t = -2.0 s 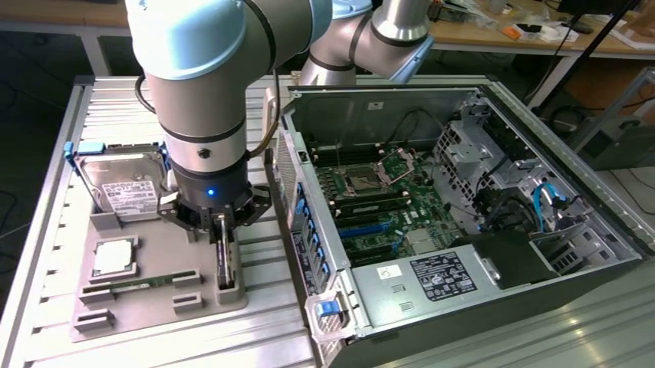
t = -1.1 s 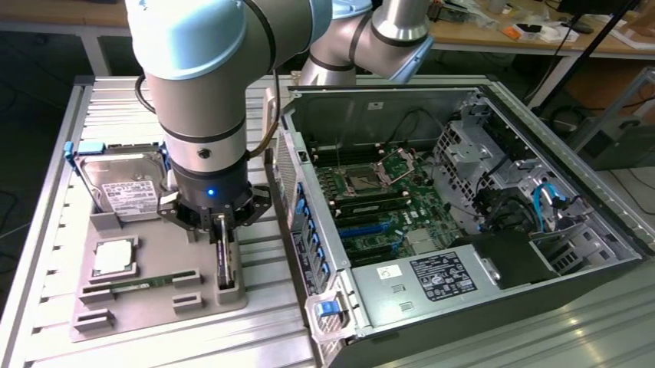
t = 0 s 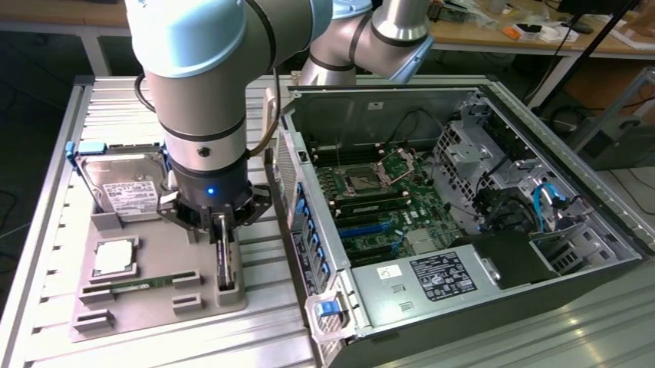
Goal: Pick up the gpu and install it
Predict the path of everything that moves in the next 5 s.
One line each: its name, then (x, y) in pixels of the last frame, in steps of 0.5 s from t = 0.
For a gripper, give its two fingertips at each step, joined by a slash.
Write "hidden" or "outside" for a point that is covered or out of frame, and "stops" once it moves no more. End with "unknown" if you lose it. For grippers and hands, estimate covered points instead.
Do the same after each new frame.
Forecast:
graphics card: (223, 248) (223, 246) (222, 244) (221, 240) (220, 238) (220, 237) (220, 237) (220, 234) (219, 230) (219, 227) (219, 221)
gripper: (229, 234)/(216, 236) (229, 233)/(216, 234) (229, 230)/(216, 231) (229, 227)/(215, 228) (228, 225)/(215, 226) (228, 225)/(215, 226) (228, 225)/(215, 226) (228, 223)/(215, 224) (228, 220)/(215, 221) (227, 215)/(214, 216) (227, 210)/(213, 211)

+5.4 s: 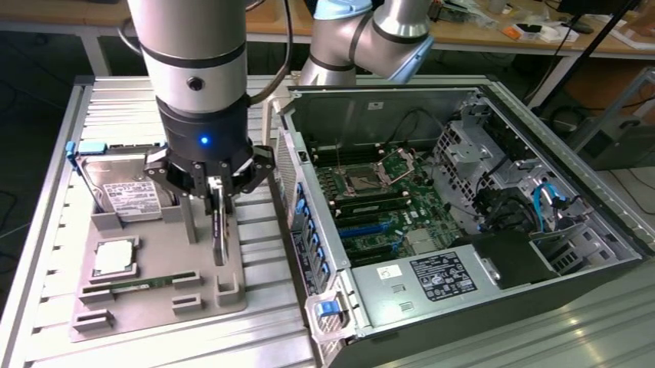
graphics card: (218, 217) (217, 209) (217, 203) (216, 198) (216, 196) (216, 195) (216, 193) (215, 189) (215, 184) (214, 177) (214, 171)
gripper: (227, 206)/(213, 207) (226, 199)/(212, 200) (225, 193)/(211, 194) (225, 186)/(210, 187) (225, 185)/(210, 186) (225, 185)/(210, 186) (225, 183)/(209, 184) (224, 179)/(209, 180) (224, 173)/(208, 174) (224, 168)/(207, 168) (223, 162)/(207, 163)

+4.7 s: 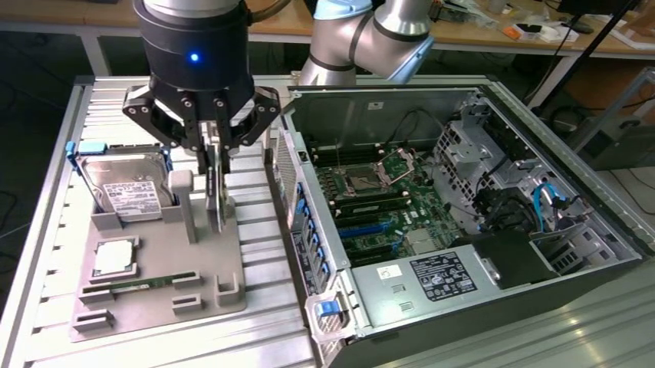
graphics card: (214, 175) (213, 169) (213, 164) (212, 160) (212, 155) (212, 151) (212, 148) (212, 148) (216, 147) (220, 147) (226, 147)
gripper: (223, 165)/(207, 166) (223, 160)/(206, 160) (223, 153)/(205, 154) (222, 147)/(205, 148) (222, 143)/(204, 143) (221, 138)/(204, 138) (221, 136)/(203, 136) (222, 136)/(204, 136) (226, 136)/(208, 136) (230, 135)/(212, 136) (235, 135)/(217, 135)

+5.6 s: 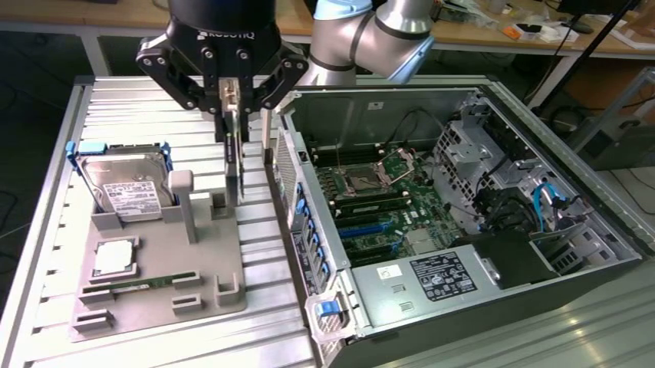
graphics card: (233, 146) (241, 145) (249, 145) (257, 144) (263, 144) (269, 143) (275, 142) (281, 142) (287, 141) (293, 141) (301, 141)
gripper: (242, 134)/(225, 135) (250, 134)/(233, 134) (256, 134)/(239, 134) (264, 133)/(248, 133) (270, 133)/(253, 133) (275, 132)/(259, 133) (281, 132)/(265, 132) (288, 131)/(272, 132) (294, 131)/(279, 131) (300, 131)/(284, 131) (306, 130)/(290, 131)

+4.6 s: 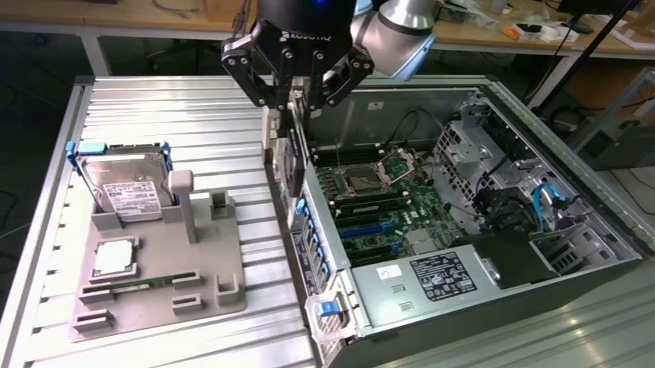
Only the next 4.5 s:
graphics card: (294, 141) (303, 141) (313, 141) (323, 141) (333, 141) (341, 140) (348, 139) (355, 139) (363, 138) (372, 138)
gripper: (301, 131)/(286, 131) (308, 130)/(292, 131) (318, 130)/(302, 130) (328, 129)/(313, 129) (340, 128)/(326, 128) (349, 128)/(335, 128) (355, 127)/(341, 127) (362, 127)/(348, 127) (369, 126)/(355, 126) (376, 126)/(362, 126)

